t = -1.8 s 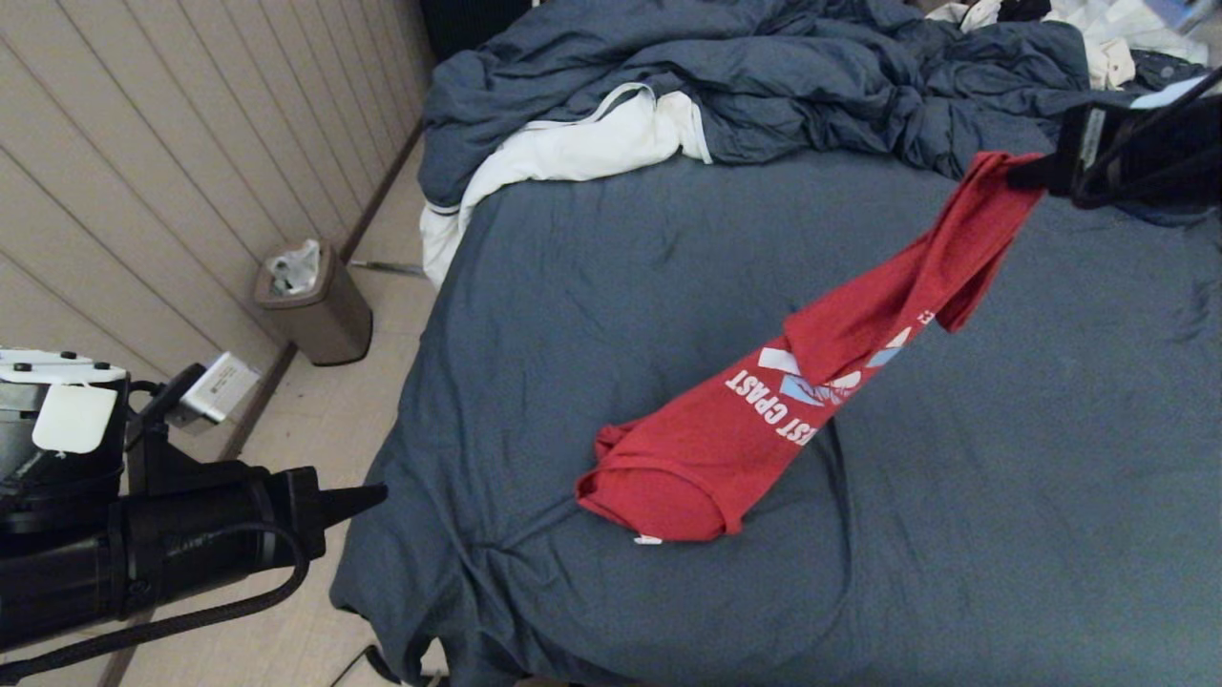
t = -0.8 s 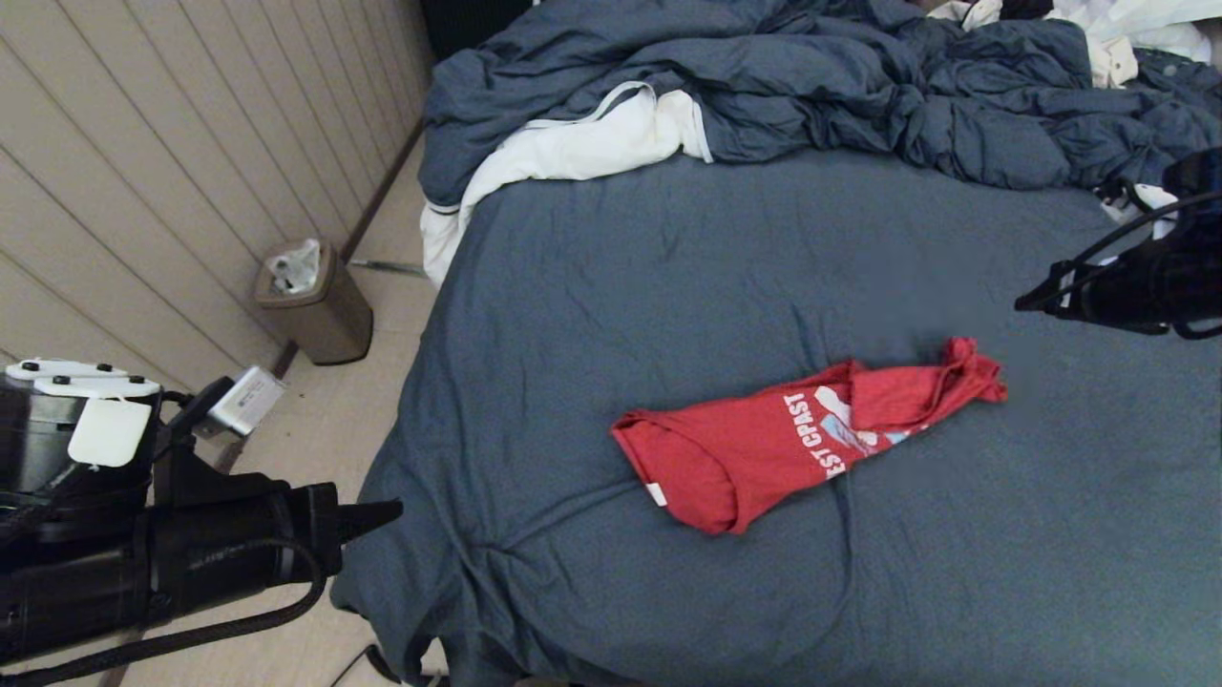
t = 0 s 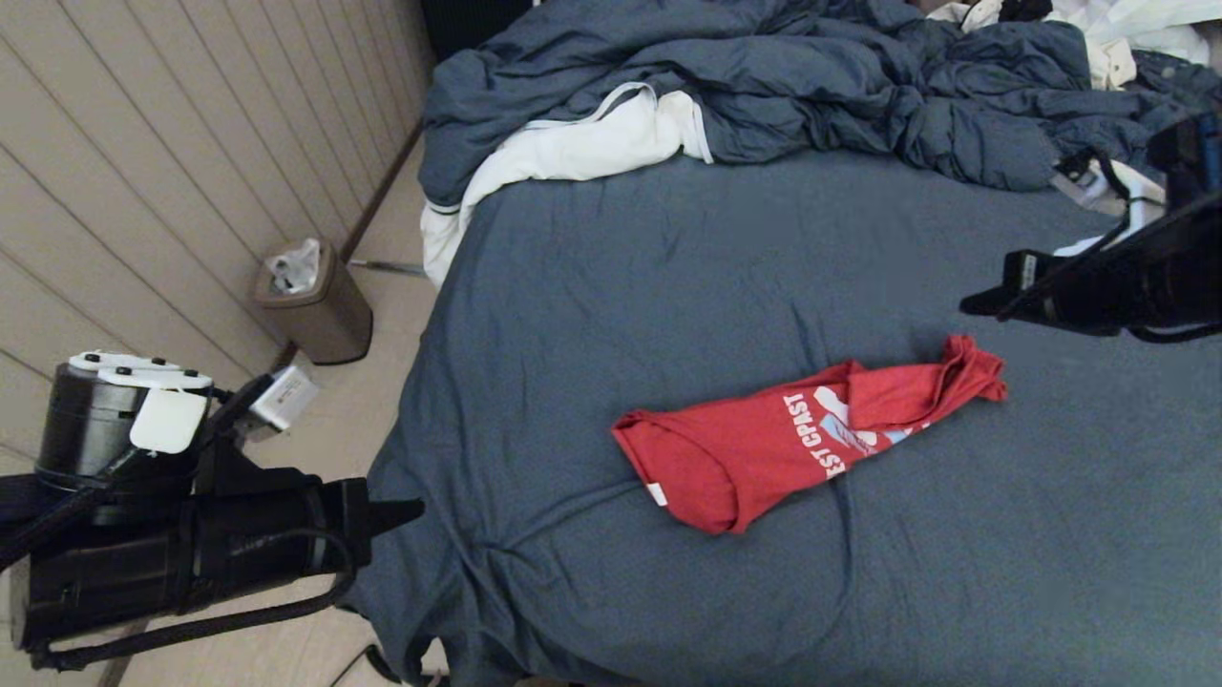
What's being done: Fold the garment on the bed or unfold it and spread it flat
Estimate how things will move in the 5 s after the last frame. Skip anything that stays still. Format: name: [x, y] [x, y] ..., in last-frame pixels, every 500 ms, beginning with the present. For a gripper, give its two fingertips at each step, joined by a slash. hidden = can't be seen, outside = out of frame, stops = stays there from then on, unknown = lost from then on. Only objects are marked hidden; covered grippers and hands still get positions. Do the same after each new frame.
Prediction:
red printed T-shirt: [787, 433] [787, 433] [787, 433] [788, 432] [789, 430] [779, 429] [719, 425] [659, 422] [616, 423] [622, 433] [622, 433]
robot's left gripper: [421, 512]/[422, 512] [555, 537]/[557, 537] [647, 533]/[681, 537] [632, 496]/[697, 500] [632, 461]/[677, 459] [655, 438]/[657, 438] [603, 350]/[606, 350] [463, 374]/[466, 373] [476, 420]/[478, 420] [478, 476]/[481, 476] [471, 481]/[473, 481]
robot's right gripper: [961, 313]/[969, 315] [865, 283]/[867, 283] [839, 298]/[842, 298] [831, 294]/[834, 294] [826, 294]/[828, 294] [820, 301]/[822, 301] [821, 297]/[823, 297] [812, 303]/[815, 303] [796, 321]/[798, 321] [745, 366]/[748, 366] [692, 374]/[706, 372]

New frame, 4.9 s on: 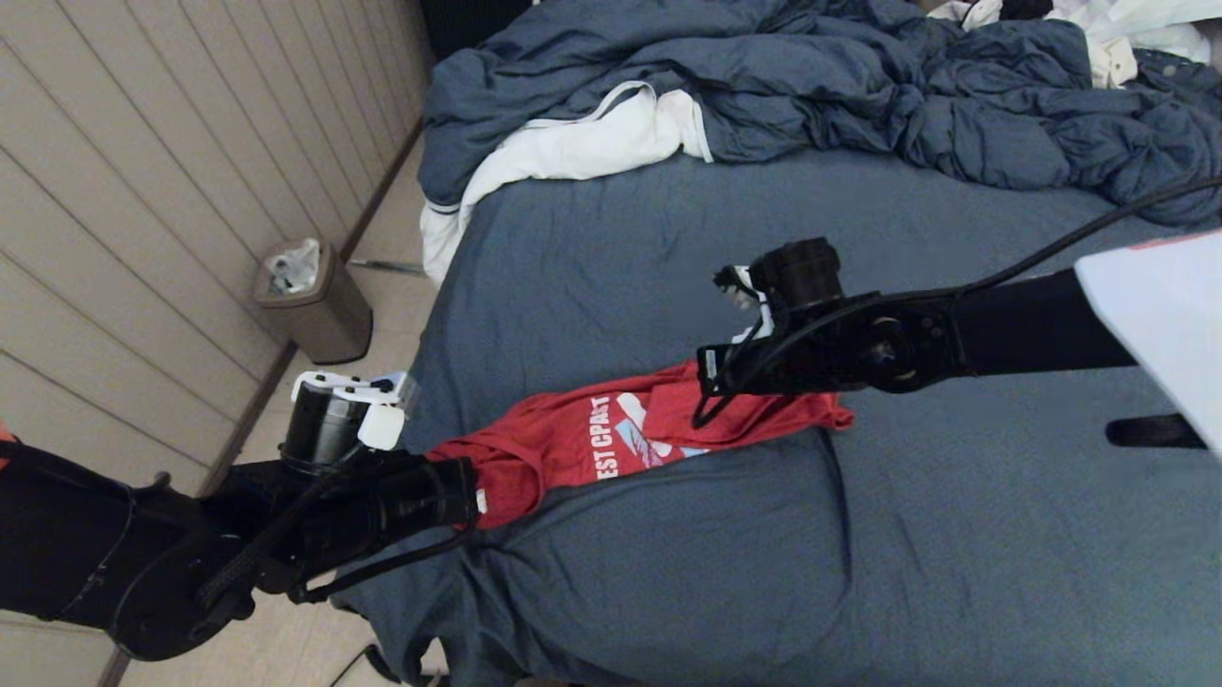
red printed T-shirt: [622, 433] [619, 435] [619, 435] [619, 434] [611, 397] [601, 351] [592, 308] [592, 286] [637, 270] [680, 341] [660, 440]
robot's left gripper: [472, 481]/[475, 480] [462, 483]/[464, 483] [462, 486]/[464, 486] [465, 490]/[467, 489] [453, 465]/[455, 465] [352, 350]/[355, 349] [162, 288]/[165, 287] [92, 257]/[95, 256] [239, 238]/[241, 237] [285, 332]/[288, 332] [79, 573]/[81, 574]
robot's right gripper: [700, 378]/[707, 378] [627, 395]/[675, 381] [632, 427]/[688, 405] [664, 414]/[665, 413] [699, 335]/[701, 334] [825, 231]/[828, 230] [1012, 86]/[1016, 86] outside outside [1146, 77]/[1151, 77] outside

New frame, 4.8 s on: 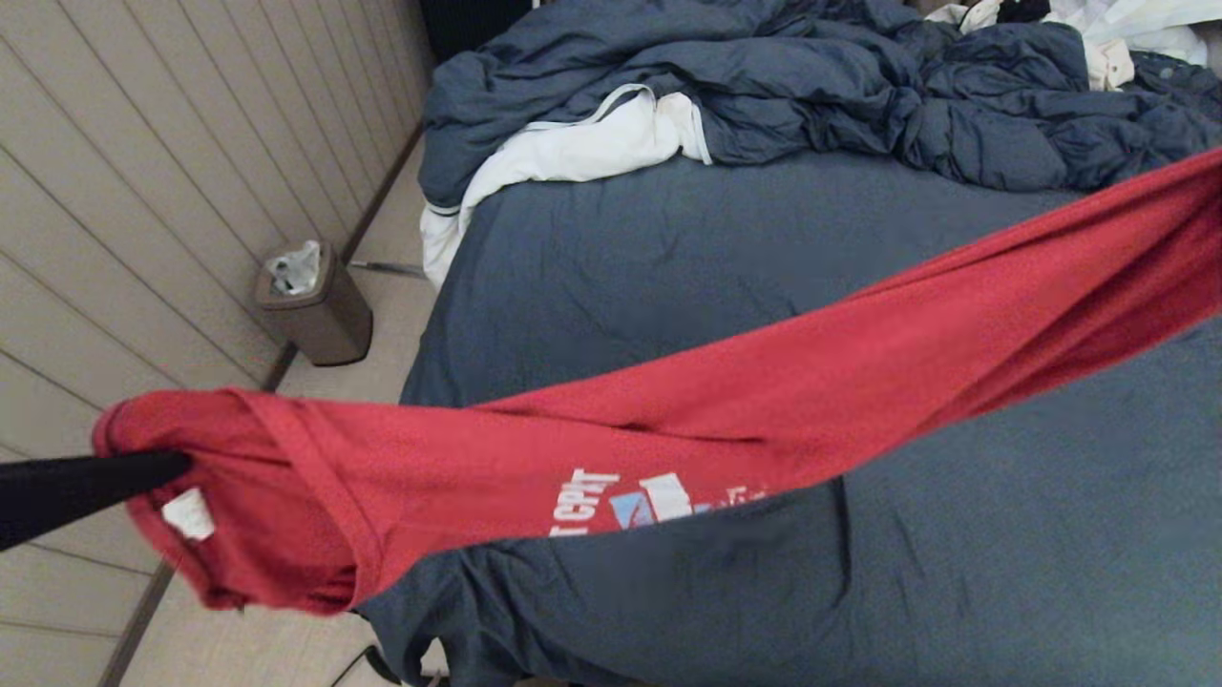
red printed T-shirt: [659, 437] [662, 443] [666, 450] [659, 419] [661, 412] [654, 419] stops
robot's left gripper: [175, 465]/[178, 466] [80, 602]/[82, 604] [363, 463]/[366, 464] [410, 341]/[411, 340] [439, 313]/[441, 312] [423, 309]/[457, 303] [376, 387]/[426, 374] [423, 429]/[425, 429] [459, 453]/[461, 453] [443, 442]/[479, 451] [428, 435]/[483, 445]
robot's right gripper: outside outside [912, 260]/[915, 260] [834, 254]/[836, 254] [841, 276]/[843, 276] [821, 275]/[865, 276] [840, 282]/[891, 285] [853, 281]/[856, 281] [853, 277]/[856, 277] [843, 281]/[846, 281] [831, 286]/[834, 286]

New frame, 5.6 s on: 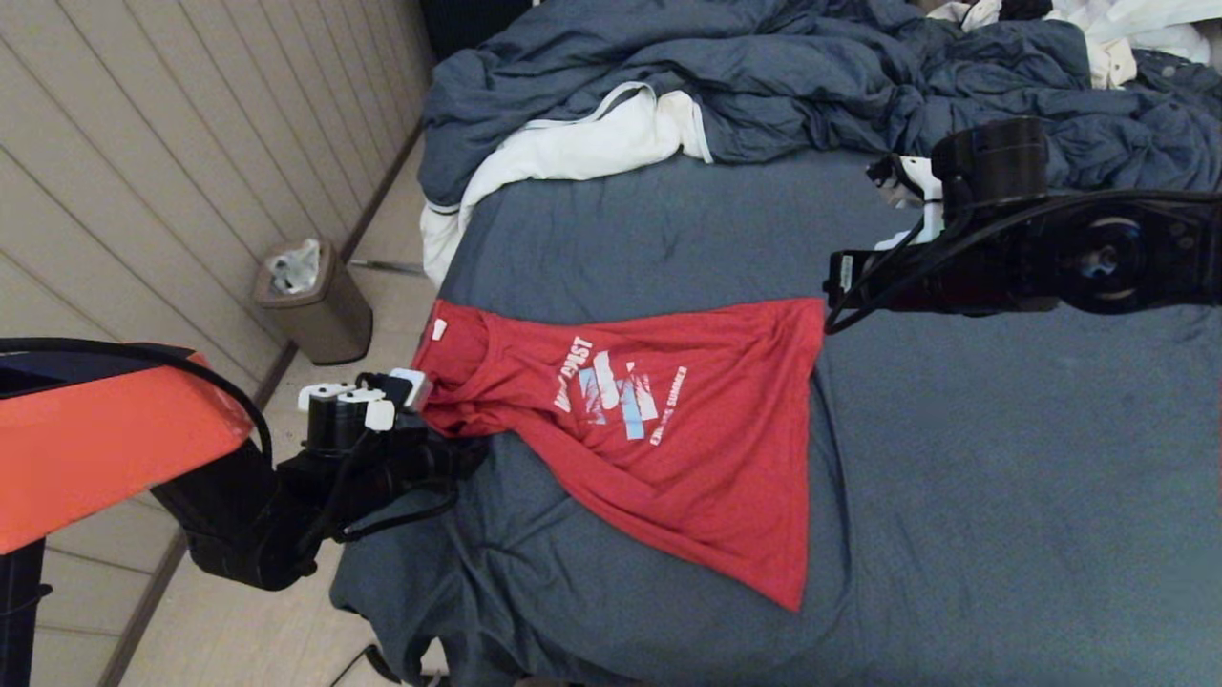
red printed T-shirt: [653, 420] [653, 420] [653, 420] [653, 420] [653, 420] [649, 424] [636, 432] [621, 446] [614, 462] [611, 471] [610, 472]
robot's left gripper: [428, 435]/[493, 450] [425, 421]/[495, 436] [429, 418]/[500, 434] [449, 424]/[484, 431] [467, 433]/[469, 433] [468, 451]/[470, 451] [454, 508]/[456, 509] [470, 646]/[472, 647] outside outside outside

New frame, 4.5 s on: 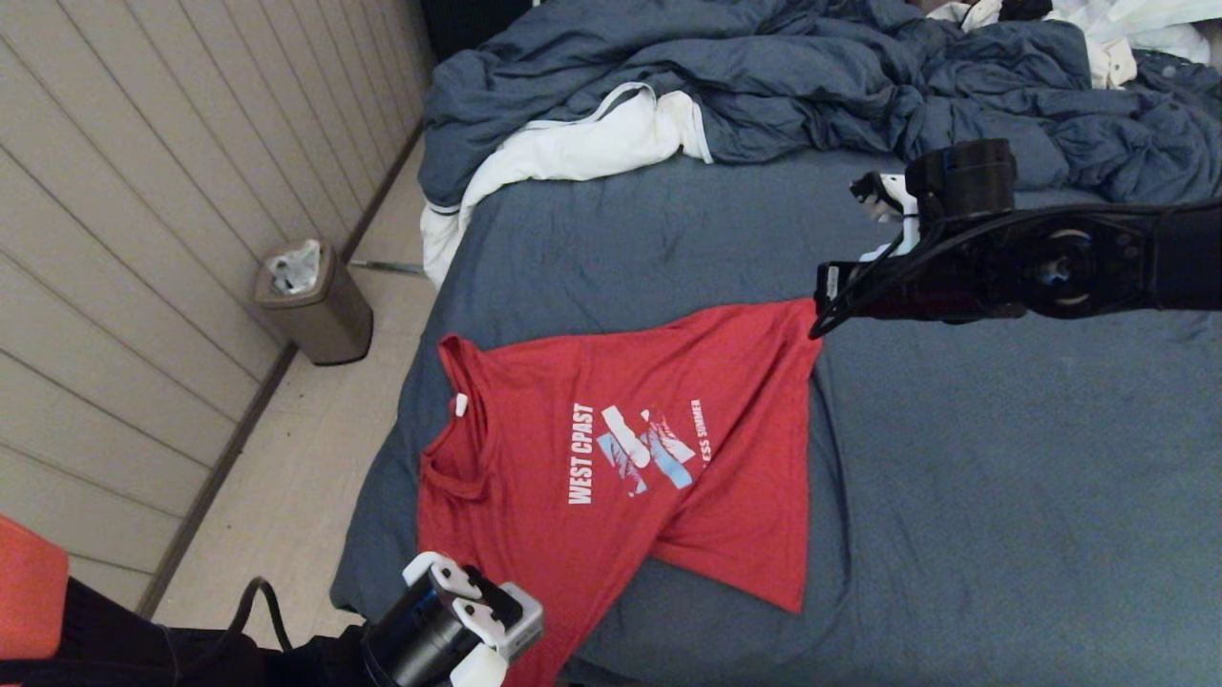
robot's left gripper: outside outside [481, 577]/[555, 605] [468, 484]/[504, 484] [432, 418]/[434, 418] [419, 400]/[421, 400] [419, 415]/[459, 412] [428, 419]/[485, 415] [424, 415]/[489, 412] [435, 426]/[500, 425] [451, 439]/[486, 438]

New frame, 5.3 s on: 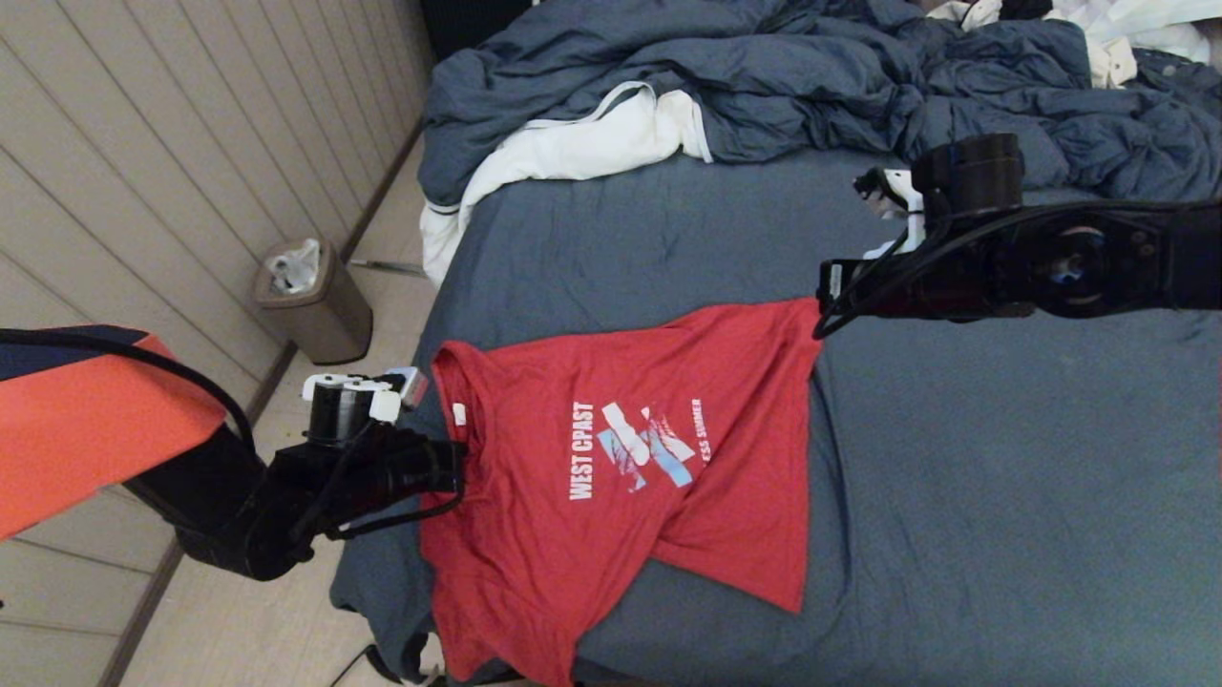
red printed T-shirt: [607, 475] [616, 479] [621, 480] [625, 482] stops
robot's left gripper: [467, 454]/[468, 454] [493, 524]/[495, 524] [539, 611]/[540, 612] [530, 597]/[574, 617] [488, 488]/[544, 496] [477, 404]/[479, 404] [450, 404]/[487, 400] [462, 417]/[518, 406] [477, 425]/[540, 412] [524, 461]/[597, 455] [529, 451]/[606, 445]
robot's right gripper: [819, 297]/[822, 297] [823, 292]/[826, 292] [822, 293]/[825, 293] [818, 300]/[821, 300] [815, 303]/[818, 303] [812, 303]/[815, 302] [810, 305]/[813, 305] [805, 307]/[808, 307] [798, 311]/[801, 311] [793, 310]/[795, 310] [790, 315]/[792, 315]

